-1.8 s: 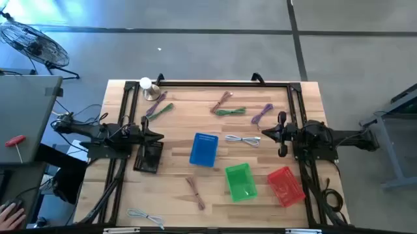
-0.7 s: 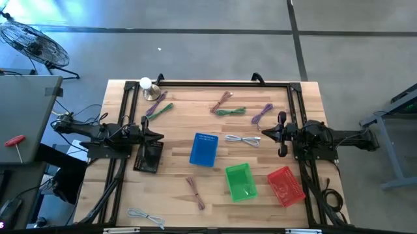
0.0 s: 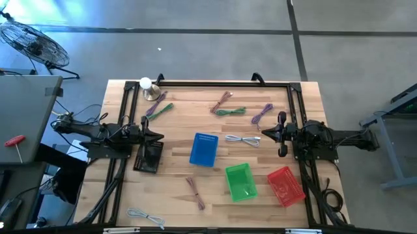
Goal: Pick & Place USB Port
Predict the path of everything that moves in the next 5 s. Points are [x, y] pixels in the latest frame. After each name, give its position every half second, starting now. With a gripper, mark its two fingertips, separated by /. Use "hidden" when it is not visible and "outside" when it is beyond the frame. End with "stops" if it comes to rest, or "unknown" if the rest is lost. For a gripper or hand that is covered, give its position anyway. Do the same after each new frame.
purple USB cable: [261, 115] [261, 115] [261, 115] [261, 115] [261, 115] [261, 115] [261, 115] [261, 115] [261, 115] [255, 117] [239, 121]
robot's left gripper: [164, 137]/[164, 137] [164, 137]/[164, 137] [164, 135]/[164, 135] [161, 126]/[161, 131] [160, 123]/[161, 132] stops
robot's right gripper: [262, 132]/[262, 132] [262, 132]/[262, 132] [264, 131]/[264, 131] [272, 119]/[273, 113] [268, 102]/[270, 96] [277, 95]/[279, 89] [269, 103]/[269, 97] [266, 113]/[265, 108] [261, 118]/[260, 113] [258, 119]/[257, 116] [258, 112]/[258, 112]

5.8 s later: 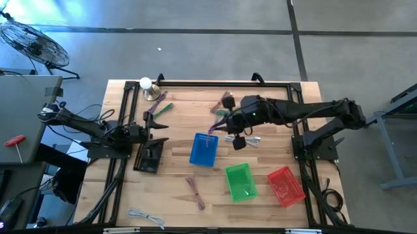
purple USB cable: [214, 127] [208, 138] [207, 141] [207, 139] [204, 130] [185, 122] [159, 126] [154, 138] [153, 148] [154, 155] [153, 158]
robot's left gripper: [169, 127]/[169, 138] [195, 127]/[197, 138] [212, 133]/[211, 144] [212, 138]/[212, 140] [210, 132]/[210, 133] [185, 117]/[185, 118] [159, 132]/[159, 132] [148, 144]/[148, 144] [147, 155]/[147, 155] [147, 157]/[150, 158] [146, 157]/[150, 159]
robot's right gripper: [212, 128]/[212, 128] [207, 138]/[207, 138] [208, 142]/[208, 142] [208, 141]/[207, 139] [217, 126]/[218, 118] [236, 116]/[238, 108] [237, 117]/[239, 109] [237, 118]/[239, 110] [238, 122]/[239, 114] stops

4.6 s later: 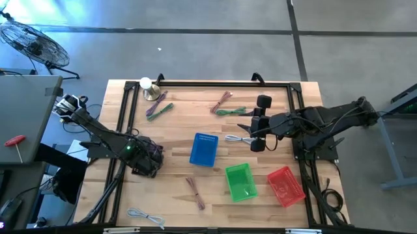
light blue USB cable: [145, 216] [145, 216] [145, 216] [145, 216] [145, 216] [145, 216] [145, 216] [146, 216] [149, 216] [153, 210] [172, 183]
robot's left gripper: [147, 157]/[151, 158] [147, 157]/[151, 159] [164, 184]/[162, 189] [146, 204]/[147, 209] [138, 218]/[137, 223] [146, 210]/[144, 215] [145, 211]/[143, 217] [150, 219]/[149, 224] [151, 216]/[149, 221] [151, 214]/[151, 215] [178, 201]/[178, 201]
robot's right gripper: [238, 124]/[239, 116] [238, 124]/[239, 116] [237, 126]/[238, 118] [236, 130]/[237, 122] [236, 137]/[236, 129] [237, 142]/[236, 134] [236, 141]/[236, 134] [236, 141]/[236, 134] [236, 142]/[236, 134] [231, 148]/[231, 140] [231, 171]/[229, 162]

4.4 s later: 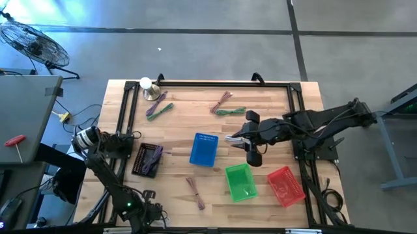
light blue USB cable: [149, 215] [168, 188] [187, 161] [205, 135] [204, 140] [203, 143] [204, 147] stops
robot's left gripper: [152, 215]/[152, 217] [170, 204]/[170, 204] [196, 162]/[196, 163] [205, 135]/[205, 135] [203, 141]/[203, 141] [201, 143]/[201, 143] [201, 146]/[204, 147] [204, 141]/[209, 146] [186, 133]/[189, 140] [179, 122]/[182, 129] [169, 108]/[172, 115]
robot's right gripper: [232, 146]/[232, 138] [230, 166]/[228, 158] [238, 182]/[236, 173] [245, 186]/[242, 177] [253, 196]/[249, 187] [254, 196]/[251, 187] [255, 194]/[252, 186] [253, 189]/[250, 180] [249, 141]/[250, 132] [242, 110]/[243, 103] [235, 103]/[235, 97]

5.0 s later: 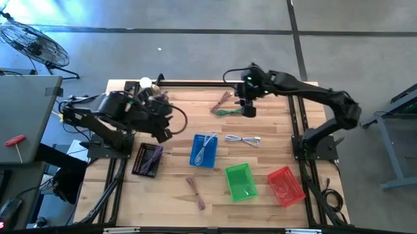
green USB cable: [230, 112] [230, 112] [230, 112] [230, 111] [229, 109] [230, 108] [235, 127] [233, 158] [231, 174] [234, 181] [234, 182]
robot's left gripper: [169, 108]/[172, 115] [163, 101]/[167, 108] [163, 102]/[167, 110] [163, 103]/[167, 111] [163, 104]/[167, 112] [186, 126]/[186, 135] [197, 136]/[197, 144] [197, 136]/[197, 144] [191, 138]/[190, 146] [187, 142]/[186, 150] [187, 142]/[185, 150]
robot's right gripper: [235, 103]/[235, 97] [234, 105]/[235, 100] [234, 112]/[234, 107] [235, 114]/[235, 109] [234, 110]/[234, 110] [234, 110]/[234, 110] [242, 129]/[242, 129] [237, 166]/[238, 165] [233, 181]/[233, 181] [235, 186]/[238, 185] [234, 179]/[239, 175]

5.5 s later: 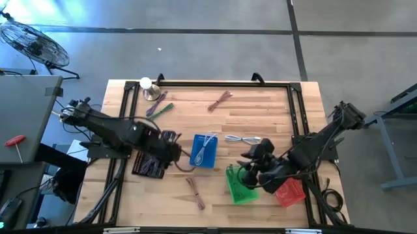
pink USB cable: [195, 193] [195, 193] [195, 193] [195, 193] [196, 193] [198, 192] [201, 191] [215, 187] [230, 163] [234, 150] [235, 151]
robot's left gripper: [175, 156]/[172, 164] [189, 176]/[182, 185] [196, 183]/[190, 190] [197, 187]/[190, 194] [196, 190]/[190, 196] [200, 186]/[194, 192] [196, 191]/[196, 192] [208, 187]/[208, 188] [228, 159]/[228, 160] [228, 145]/[228, 146] [228, 149]/[229, 149]
robot's right gripper: [238, 161]/[241, 155] [244, 157]/[247, 150] [245, 164]/[247, 157] [247, 170]/[248, 163] [246, 170]/[248, 163] [246, 172]/[247, 165] [248, 176]/[249, 168] [248, 174]/[250, 167] [247, 156]/[250, 148] [243, 151]/[247, 142] [235, 156]/[239, 143]

